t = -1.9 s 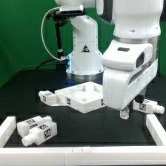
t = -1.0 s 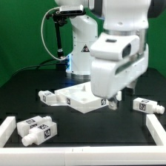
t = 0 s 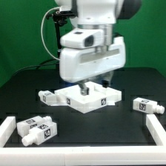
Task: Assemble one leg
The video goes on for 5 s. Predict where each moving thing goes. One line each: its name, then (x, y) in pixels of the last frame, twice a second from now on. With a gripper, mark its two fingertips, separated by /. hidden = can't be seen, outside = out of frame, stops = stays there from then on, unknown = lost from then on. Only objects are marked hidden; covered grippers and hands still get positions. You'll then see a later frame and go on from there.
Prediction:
white square tabletop: (88, 96) (88, 96) (88, 97) (88, 97) (88, 97) (87, 98) (88, 96) (96, 87) (101, 84) (108, 98) (113, 113)
white table leg: (48, 98) (48, 98) (48, 98) (47, 98) (47, 98) (47, 98) (46, 98) (43, 99) (42, 99) (42, 99) hidden
gripper: (89, 95)/(106, 88) (71, 96)/(90, 89) (59, 98)/(78, 91) (60, 107)/(79, 100) (60, 107)/(78, 100) (61, 107)/(75, 101) (67, 104)/(69, 103) (70, 93)/(71, 92) (71, 87)/(73, 87) (77, 98)/(79, 97) (77, 115)/(80, 114)

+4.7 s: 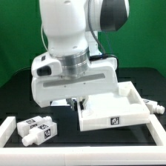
white square tabletop: (112, 107) (114, 116) (118, 126) (121, 132) stops
gripper: (77, 110)/(79, 110) (77, 115)/(80, 114) (82, 131)/(85, 131) (84, 134)/(86, 134) (84, 136)/(87, 136) (80, 136)/(91, 136) (65, 110)/(91, 108) (64, 112)/(91, 109) (62, 104)/(87, 100) (50, 98)/(73, 94) (50, 99)/(72, 93)

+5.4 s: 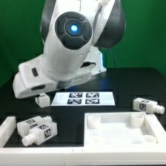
white table leg: (42, 99) (42, 99) (42, 99) (42, 99) (43, 99) (46, 97) (62, 79) (61, 83) (74, 85) (87, 88) (100, 92)
gripper: (38, 95)/(59, 90) (38, 94)/(59, 89) (33, 99)/(53, 95) (33, 101)/(53, 97) (36, 104)/(55, 100) (42, 101)/(51, 99) (57, 82)/(67, 80) (56, 85)/(66, 83) (72, 80)/(83, 77) (74, 81)/(85, 79) (91, 82)/(105, 81)

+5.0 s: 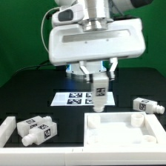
white square tabletop: (121, 132) (121, 132) (121, 132) (121, 132) (121, 132) (121, 132) (121, 132) (119, 132) (117, 132) stops
white table leg: (100, 92) (106, 93) (119, 99) (131, 105) (144, 111) (148, 117) (151, 122) (148, 124) (145, 123) stops
gripper: (91, 82)/(105, 81) (98, 83)/(111, 82) (128, 89)/(143, 87) (122, 89)/(137, 88) (135, 96)/(150, 95) (142, 105)/(156, 105) (144, 111)/(158, 110) (141, 113)/(155, 112) (136, 115)/(163, 112) (131, 120)/(163, 115) (126, 119)/(157, 115)

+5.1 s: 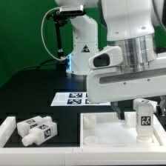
white square tabletop: (117, 132) (117, 132) (121, 132) stops
white table leg: (145, 122) (142, 123) (146, 124) (148, 124) (148, 124) (150, 124) (151, 125) (149, 125) stops
gripper: (125, 119)/(157, 115) (134, 117)/(148, 117) (141, 117)/(150, 120) (143, 116)/(151, 121) (134, 117)/(162, 120) (139, 120)/outside (143, 120)/(158, 121) (148, 119)/(158, 123) (149, 118)/(158, 124) (136, 118)/(165, 122) (135, 119)/(165, 118)

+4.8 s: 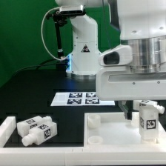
gripper: (134, 119)/outside (141, 119)/(159, 119) (143, 117)/(154, 121) (144, 117)/(148, 122) (134, 117)/(160, 123) (133, 120)/(165, 120) (142, 120)/(157, 121) (144, 119)/(153, 123) (150, 119)/(153, 124) (138, 118)/(162, 125) (130, 121)/(162, 122)

